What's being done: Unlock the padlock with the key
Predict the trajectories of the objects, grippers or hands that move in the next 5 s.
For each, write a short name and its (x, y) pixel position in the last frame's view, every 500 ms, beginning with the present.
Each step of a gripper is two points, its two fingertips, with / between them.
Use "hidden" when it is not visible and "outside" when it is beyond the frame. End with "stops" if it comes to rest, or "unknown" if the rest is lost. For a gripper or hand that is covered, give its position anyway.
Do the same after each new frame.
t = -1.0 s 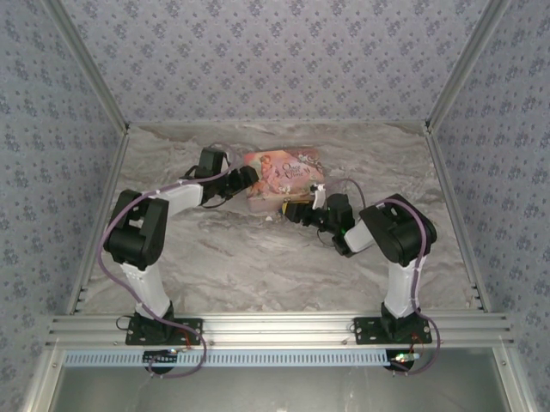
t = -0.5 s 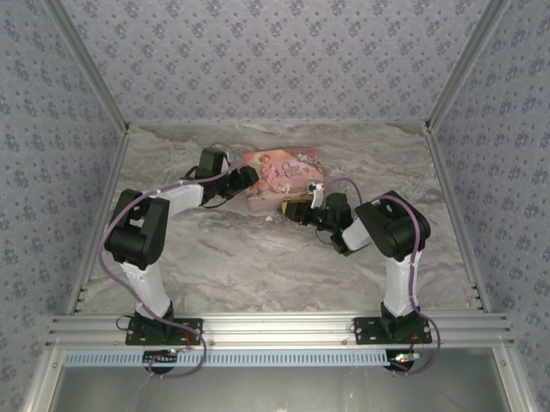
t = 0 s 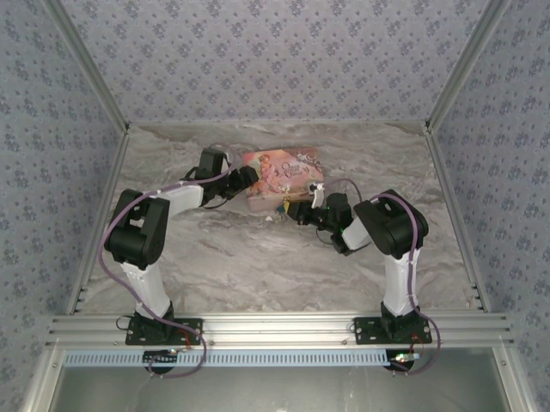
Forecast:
pink illustrated box: (283, 178) (281, 178) (278, 178) (277, 178) (276, 178) (276, 177) (275, 177) stops
small blue padlock: (281, 209) (285, 206) (290, 204) (293, 202) (293, 202) (293, 201) (292, 202) (292, 203) (290, 203) (291, 198) (300, 192)
small silver key: (284, 215) (286, 213) (289, 211) (291, 209) (291, 209) (291, 208) (291, 208) (293, 207) (294, 205) (296, 201) (304, 195)
robot's left gripper: (244, 188)/(257, 179) (243, 188)/(256, 179) (244, 192)/(257, 182) (243, 200)/(256, 190) (243, 199)/(256, 190) (243, 199)/(256, 190) (243, 199)/(255, 190) (243, 199)/(255, 190) (242, 199)/(255, 190) (242, 201)/(254, 192) (239, 203)/(252, 193)
robot's right gripper: (285, 204)/(287, 204) (288, 203)/(288, 203) (298, 200)/(298, 200) (305, 184)/(305, 184) (300, 195)/(308, 198) (290, 193)/(297, 194) (288, 196)/(293, 197) (293, 202)/(294, 202) (294, 200)/(295, 200) (296, 196)/(296, 196) (303, 184)/(303, 184)

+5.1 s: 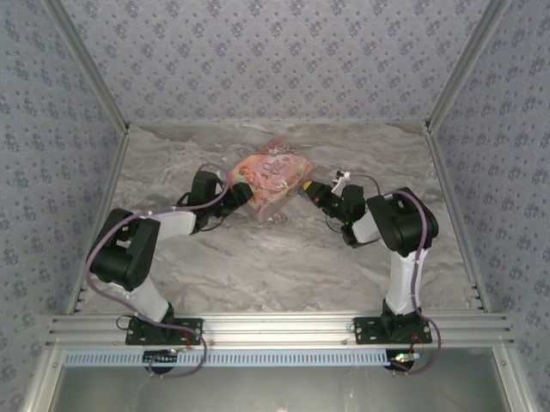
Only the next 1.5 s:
robot's left gripper: (238, 203)/(250, 193) (220, 198)/(240, 185) (179, 190)/(204, 180) (144, 213)/(176, 206)
robot's right gripper: (305, 184)/(306, 184) (312, 195)/(316, 197) (336, 208)/(364, 209) (375, 207)/(406, 212)

